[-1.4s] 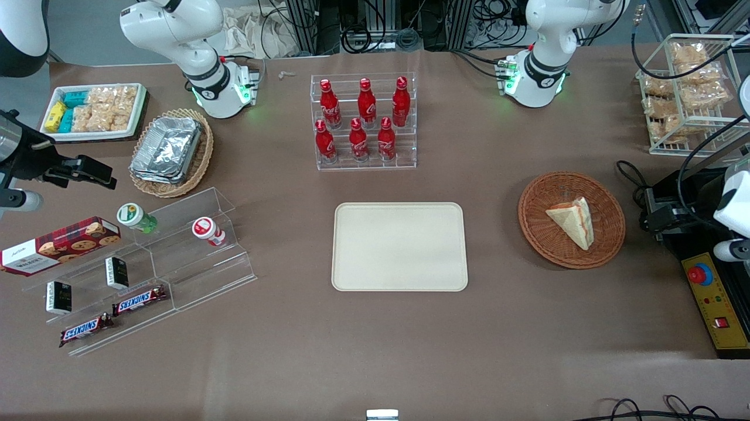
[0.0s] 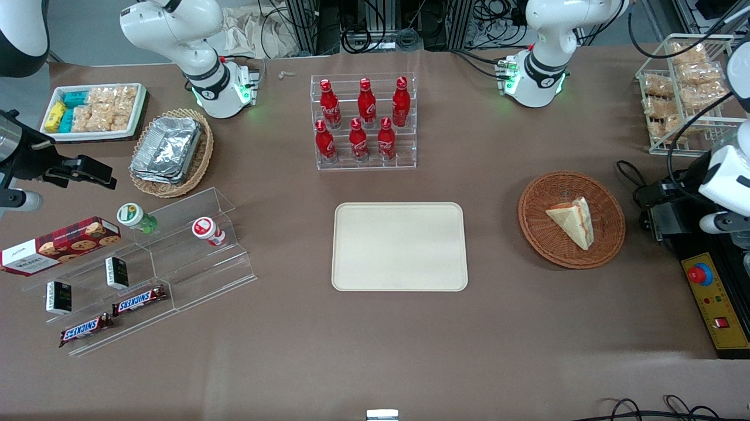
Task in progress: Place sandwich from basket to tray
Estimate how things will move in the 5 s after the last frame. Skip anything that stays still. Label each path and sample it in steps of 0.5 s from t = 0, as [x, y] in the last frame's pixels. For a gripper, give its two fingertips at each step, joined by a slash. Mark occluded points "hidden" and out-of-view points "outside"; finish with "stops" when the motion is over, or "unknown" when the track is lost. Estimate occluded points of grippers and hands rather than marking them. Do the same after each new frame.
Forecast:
triangular wrapped sandwich: [573, 221] [573, 221] [573, 221] [573, 221] [573, 221] [573, 221] [574, 221] [578, 223] [585, 222] [596, 216] [579, 215]
gripper: [644, 207]/[691, 200] [619, 205]/[659, 192] [603, 198]/[638, 185] [596, 206]/[624, 189] [577, 215]/[603, 197] [571, 217]/[595, 199] [565, 220]/[589, 202] [568, 219]/[580, 209] [578, 216]/[587, 210] [607, 206]/[614, 201] [626, 201]/[634, 197]

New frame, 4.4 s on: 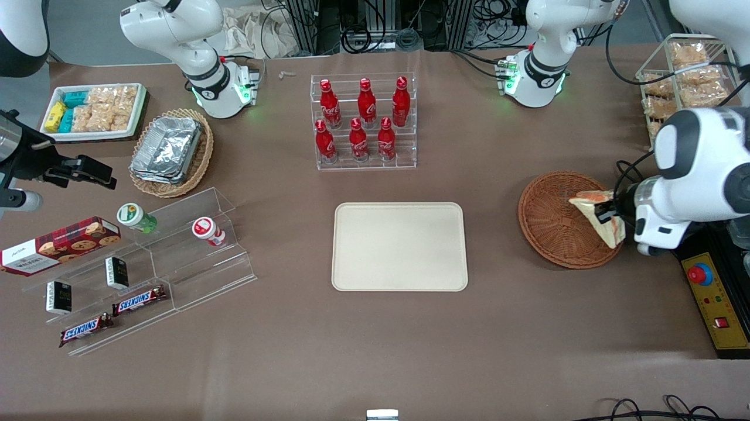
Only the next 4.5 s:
triangular wrapped sandwich: [601, 216] [584, 215] [567, 214] [536, 218] [497, 229] hidden hidden hidden hidden [450, 250]
gripper: [599, 208]/[605, 204] [624, 203]/[632, 199] [596, 201]/[605, 198] [535, 205]/[543, 204] [488, 228]/[496, 227] [452, 235]/[459, 234] [446, 240]/[456, 238] [450, 243]/[481, 237] [518, 247]/[555, 236] [572, 244]/[613, 235]

